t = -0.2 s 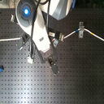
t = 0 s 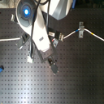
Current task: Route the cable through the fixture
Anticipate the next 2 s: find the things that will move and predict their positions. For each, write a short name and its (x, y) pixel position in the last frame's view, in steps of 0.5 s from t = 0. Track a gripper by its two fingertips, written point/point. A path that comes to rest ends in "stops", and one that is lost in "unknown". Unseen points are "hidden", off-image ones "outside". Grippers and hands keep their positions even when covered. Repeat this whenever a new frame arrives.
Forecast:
white cable with colored bands: (52, 40) (51, 41) (51, 41) (52, 39) (52, 37)
robot's right gripper: (42, 34)/(41, 33) (35, 30)/(35, 29) (30, 30)/(30, 29) (25, 29)/(25, 28) (26, 31)/(26, 30)

